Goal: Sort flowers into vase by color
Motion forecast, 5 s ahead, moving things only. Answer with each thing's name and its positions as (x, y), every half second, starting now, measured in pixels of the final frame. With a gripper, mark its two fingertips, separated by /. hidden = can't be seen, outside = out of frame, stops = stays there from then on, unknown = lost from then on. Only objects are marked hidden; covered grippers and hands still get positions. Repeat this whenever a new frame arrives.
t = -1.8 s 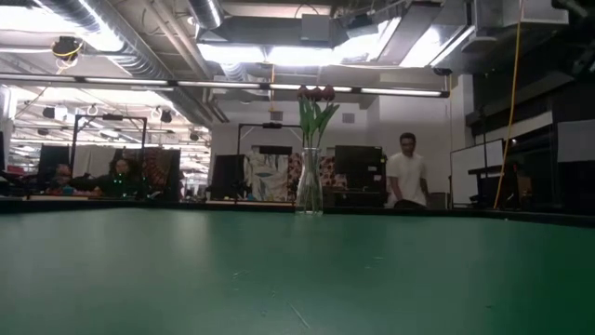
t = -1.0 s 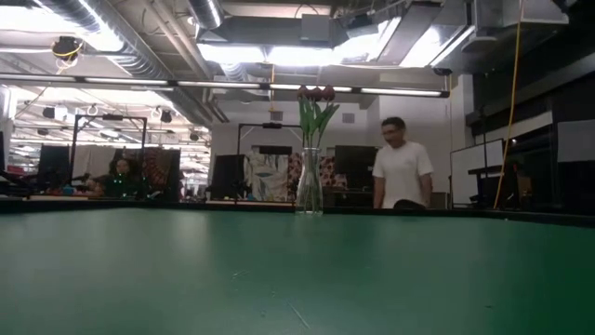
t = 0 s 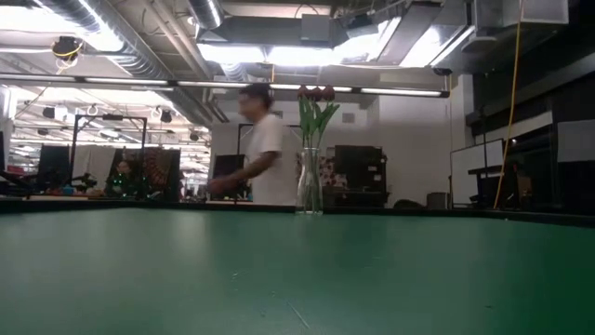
robot's left gripper: outside outside outside (305, 8)/outside (309, 0)/outside outside outside outside outside outside outside

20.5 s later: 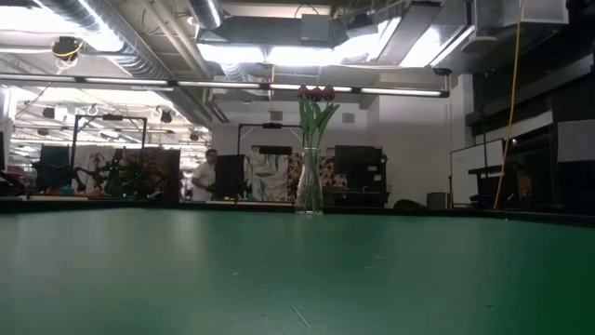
robot's left gripper: outside outside outside (308, 17)/(320, 3) (338, 40)/(350, 26) stops
robot's right gripper: outside outside/(540, 7) outside outside outside outside outside outside outside outside outside

